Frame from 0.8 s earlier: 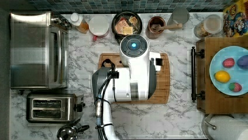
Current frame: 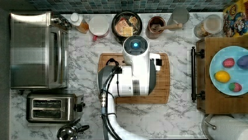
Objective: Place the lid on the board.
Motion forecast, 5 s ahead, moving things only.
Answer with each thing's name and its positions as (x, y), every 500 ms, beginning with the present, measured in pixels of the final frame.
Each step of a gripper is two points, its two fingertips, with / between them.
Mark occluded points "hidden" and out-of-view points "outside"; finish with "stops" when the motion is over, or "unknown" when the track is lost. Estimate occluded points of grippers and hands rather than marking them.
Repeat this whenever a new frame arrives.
gripper: (143, 77)/(138, 71) (153, 82)/(148, 76) (170, 90)/(167, 82) (176, 83)/(173, 76) (171, 78)/(169, 71) (167, 81)/(164, 74) (168, 81)/(163, 66) (167, 81)/(161, 66) (165, 80)/(158, 65) stops

